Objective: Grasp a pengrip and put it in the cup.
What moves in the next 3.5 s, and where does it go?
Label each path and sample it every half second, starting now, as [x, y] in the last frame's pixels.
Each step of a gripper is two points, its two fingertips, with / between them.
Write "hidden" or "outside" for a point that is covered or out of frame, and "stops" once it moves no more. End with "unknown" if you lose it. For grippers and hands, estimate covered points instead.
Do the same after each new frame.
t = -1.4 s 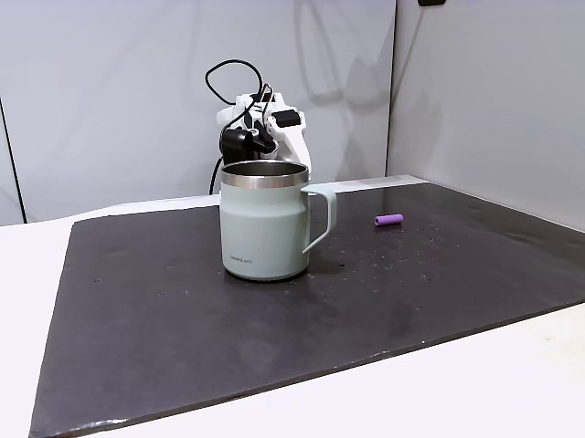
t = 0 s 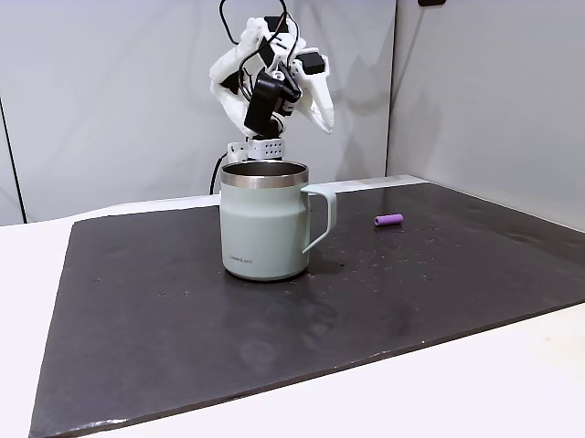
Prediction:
purple pen grip: [388, 220] [388, 220] [388, 220] [388, 220] [384, 218] [368, 190] [346, 145] [323, 100]
white robot gripper: [331, 133]/[327, 132] [367, 142]/[361, 141] [388, 188]/[374, 183] [397, 213]/[380, 205] [392, 222]/[381, 215] [373, 193]/[367, 189] [350, 148]/[344, 144] [327, 102]/[322, 100]

